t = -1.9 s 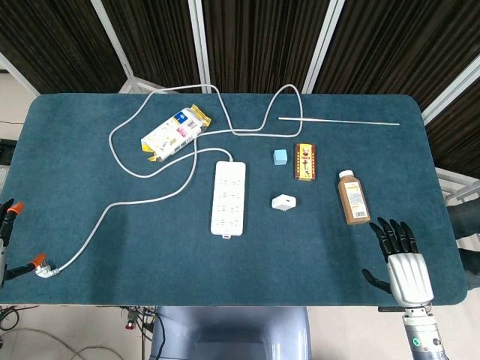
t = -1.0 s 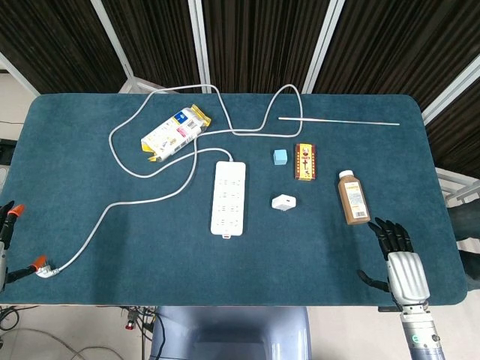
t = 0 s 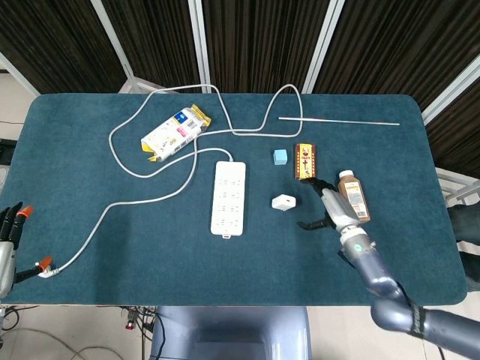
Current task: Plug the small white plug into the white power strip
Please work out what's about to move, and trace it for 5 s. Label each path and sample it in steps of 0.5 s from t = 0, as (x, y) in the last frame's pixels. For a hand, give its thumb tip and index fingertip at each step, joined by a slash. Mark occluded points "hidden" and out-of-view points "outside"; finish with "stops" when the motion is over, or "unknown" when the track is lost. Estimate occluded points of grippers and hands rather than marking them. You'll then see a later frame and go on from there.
small white plug: (283, 202) (283, 202) (283, 202) (283, 202) (283, 202) (283, 201) (280, 201) (274, 200) (268, 197) (248, 190) (239, 189)
left robot hand: (50, 258)/(31, 207) (51, 257)/(33, 207) (53, 256)/(35, 207) (54, 257)/(37, 207) (55, 257)/(41, 208) (58, 258)/(43, 209) (59, 259)/(45, 209) (55, 258)/(40, 208) (50, 256)/(33, 206) stops
right robot hand: (298, 223)/(301, 181) (287, 215)/(290, 183) (281, 210)/(283, 186) (281, 211)/(283, 191) (282, 207)/(283, 192) (282, 206)/(283, 191) (277, 206)/(279, 191) (271, 205)/(272, 191) (265, 203)/(263, 188) (245, 197)/(243, 182) (234, 197)/(233, 181)

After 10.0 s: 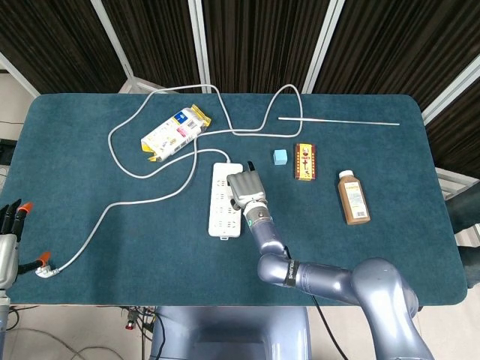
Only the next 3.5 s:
right robot hand: (232, 200)/(229, 185) (231, 200)/(229, 186) (231, 201)/(228, 186) (230, 201)/(228, 186) (230, 206)/(225, 186) (237, 214)/(225, 173) (281, 198)/(276, 148) (344, 233)/(347, 185)

